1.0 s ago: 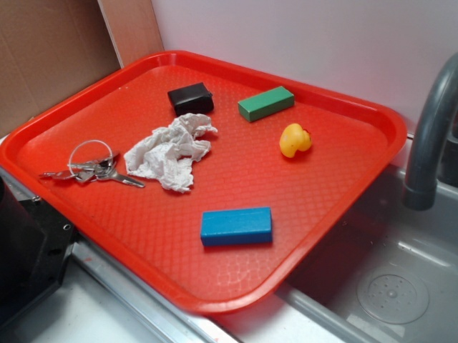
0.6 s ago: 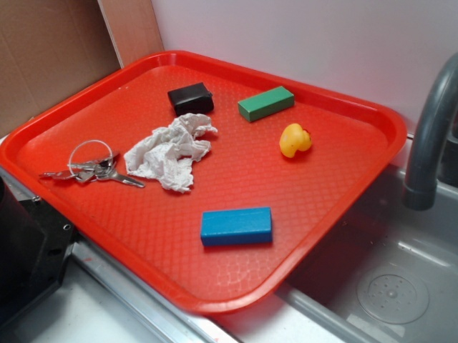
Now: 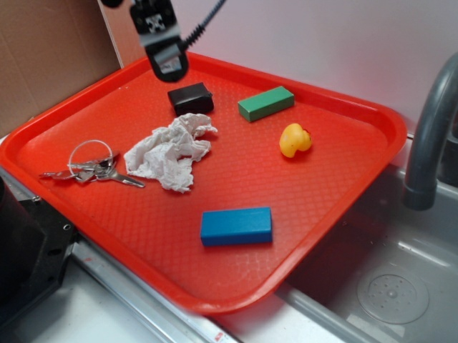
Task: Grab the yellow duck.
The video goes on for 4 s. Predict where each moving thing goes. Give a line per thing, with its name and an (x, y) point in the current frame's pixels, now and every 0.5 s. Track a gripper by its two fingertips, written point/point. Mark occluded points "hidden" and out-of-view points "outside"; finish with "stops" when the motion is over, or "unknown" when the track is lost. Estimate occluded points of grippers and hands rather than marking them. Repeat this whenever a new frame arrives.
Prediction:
yellow rubber duck: (295, 140) (295, 140) (295, 140) (295, 140) (296, 139) (263, 110) (230, 80) (137, 52) (59, 28)
robot's right gripper: (166, 31)/(179, 65) (185, 37)/(192, 70) (212, 72)/(221, 107) (248, 103)/(260, 138) (297, 125)/(312, 156) (316, 143)/(326, 168) (252, 81)/(264, 105) (136, 51)/(158, 67) (59, 34)/(89, 41)

